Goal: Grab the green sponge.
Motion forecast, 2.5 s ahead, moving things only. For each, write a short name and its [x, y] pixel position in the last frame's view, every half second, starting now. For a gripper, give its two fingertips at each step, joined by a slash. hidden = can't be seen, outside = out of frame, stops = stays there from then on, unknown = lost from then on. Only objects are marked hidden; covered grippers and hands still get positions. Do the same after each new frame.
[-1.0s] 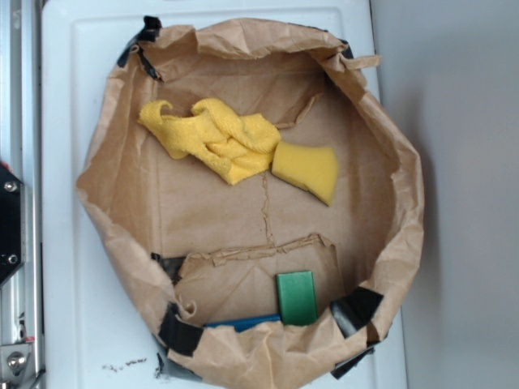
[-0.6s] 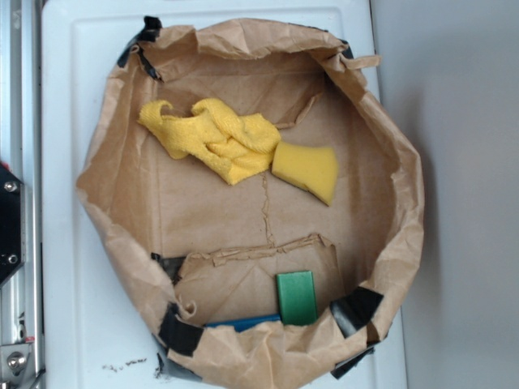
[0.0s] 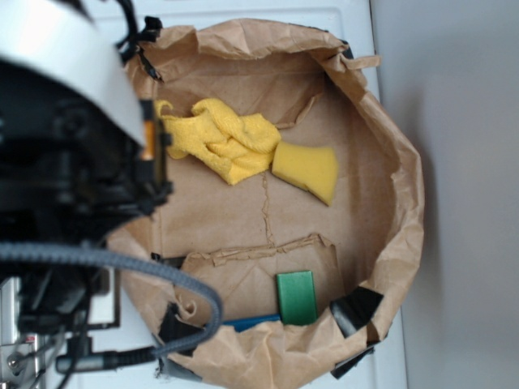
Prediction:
yellow sponge: [307, 170] [307, 170] [307, 170] [307, 170] [310, 172] [317, 178]
black robot gripper: [114, 134]/[109, 211] [158, 131]/[153, 204] [296, 124]/[286, 185] [304, 132]/[294, 187] [312, 143]/[302, 188] [317, 161]/[310, 187]

